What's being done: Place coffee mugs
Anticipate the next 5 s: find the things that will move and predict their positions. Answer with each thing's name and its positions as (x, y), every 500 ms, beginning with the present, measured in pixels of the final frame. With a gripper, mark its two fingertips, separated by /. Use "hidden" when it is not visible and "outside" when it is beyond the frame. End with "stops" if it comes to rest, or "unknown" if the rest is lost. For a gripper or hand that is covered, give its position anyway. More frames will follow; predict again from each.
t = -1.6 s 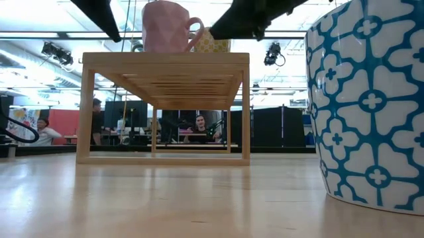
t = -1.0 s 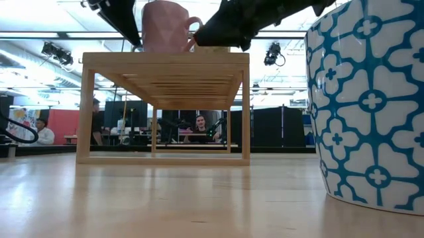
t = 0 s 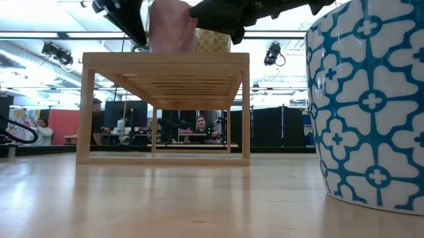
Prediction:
robot's left gripper: (143, 46)/(144, 46) (131, 45)/(132, 45) (139, 41)/(140, 41) (147, 41)/(148, 41) (149, 44)/(150, 44) (126, 36)/(126, 35) (144, 6)/(145, 1) (167, 0)/outside (177, 3)/outside (175, 8)/outside (178, 15)/(188, 2)
robot's right gripper: (191, 15)/(191, 23) (209, 5)/(210, 13) (196, 26)/(199, 32) (191, 16)/(194, 22) (190, 11)/(192, 19) (192, 18)/(194, 25) (197, 28)/(199, 34) (197, 28)/(199, 34) (196, 25)/(198, 31) (193, 19)/(195, 26) (192, 15)/(194, 21)

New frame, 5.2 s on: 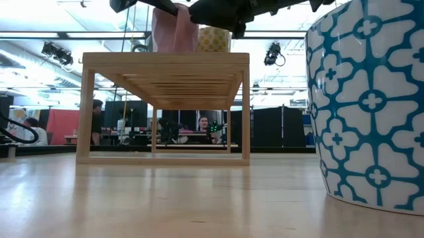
pink faceted mug: (175, 30) (170, 29) (167, 28) (163, 28) (154, 28) (151, 28) (150, 28) stops
robot's left gripper: (179, 15)/(188, 2) (177, 17)/(186, 5) (176, 17)/(179, 12) (172, 13)/(173, 12) (152, 1)/outside (149, 2)/(150, 1) (149, 2)/(149, 1) (150, 2)/(150, 0) (150, 1)/outside (150, 0)/outside outside
robot's right gripper: (190, 14)/(192, 20) (182, 18)/(184, 25) (181, 13)/(183, 21) (181, 14)/(183, 21) (186, 12)/(188, 19) (188, 11)/(190, 14) (184, 1)/(184, 4) outside/(182, 0) (171, 15)/(172, 15) (168, 26)/(168, 25) (167, 23)/(167, 23)

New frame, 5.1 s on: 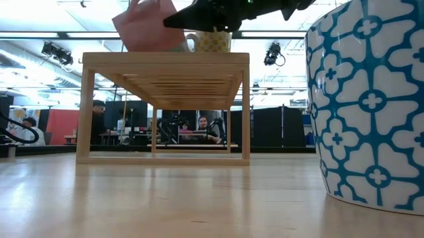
pink faceted mug: (148, 26) (153, 1) (152, 13) (151, 24) (154, 27) stops
robot's left gripper: outside outside outside (95, 0)/outside (110, 7)/(110, 6) (120, 7)/(119, 4) (128, 14)/(127, 4) outside (145, 2)/outside (139, 1)/outside (137, 6)/(139, 5)
robot's right gripper: (166, 21)/(166, 21) outside outside (166, 20)/(166, 20) (167, 23)/(167, 24) (167, 24)/(167, 25) (167, 24)/(167, 25) (167, 24)/(166, 25) (163, 22)/(163, 23) stops

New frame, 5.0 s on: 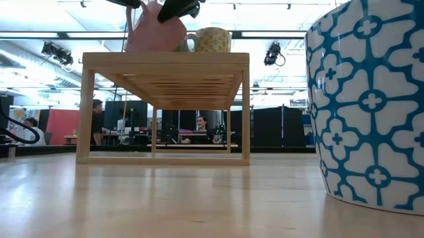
pink faceted mug: (155, 28) (155, 28) (155, 28) (156, 28) (155, 28) (155, 28) (154, 28) (152, 28) (150, 28) (148, 28) (146, 29)
robot's left gripper: (137, 6)/(139, 5) (137, 7)/(138, 6) (137, 6)/(138, 5) (138, 6)/(138, 5) (137, 5)/(139, 4) (137, 7)/(139, 4) (136, 9)/(138, 6) (130, 7)/(131, 3) (128, 11)/(129, 7) (128, 12)/(129, 6) (125, 9)/(125, 2)
robot's right gripper: (161, 21)/(161, 22) (161, 21)/(161, 22) (161, 20)/(161, 22) (160, 19)/(161, 22) (164, 22)/(165, 24) outside outside stops

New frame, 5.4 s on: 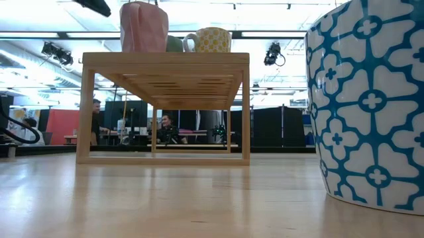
robot's left gripper: (110, 15)/(109, 11) (115, 27)/(115, 26) (119, 30)/(120, 29) (121, 27)/(122, 26) (121, 27)/(123, 26) (121, 27)/(122, 26) (121, 27)/(122, 27) (118, 30)/(120, 29) (120, 28)/(122, 27) (121, 27)/(123, 26) (124, 23)/(126, 23)
robot's right gripper: outside (177, 17)/(178, 19) (172, 13)/(173, 15) (171, 12)/(172, 14) (176, 19)/(177, 20) (172, 21)/(174, 22) (168, 14)/(169, 16) (176, 15)/(177, 15) (173, 23)/(174, 23) (170, 17)/(171, 17) (164, 8)/(165, 9)

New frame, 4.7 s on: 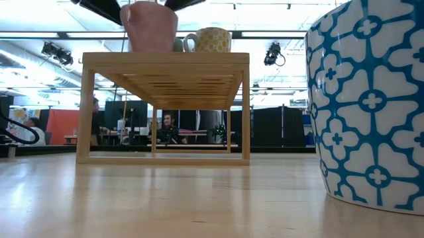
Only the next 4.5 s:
robot's left gripper: (124, 24)/(126, 23) (124, 24)/(126, 23) (113, 33)/(113, 31) stops
robot's right gripper: (166, 12)/(167, 12) (166, 11)/(167, 12) outside outside outside outside outside/(282, 19) (329, 39)/(287, 57) (350, 63)/(311, 77) (333, 73)/(333, 73)

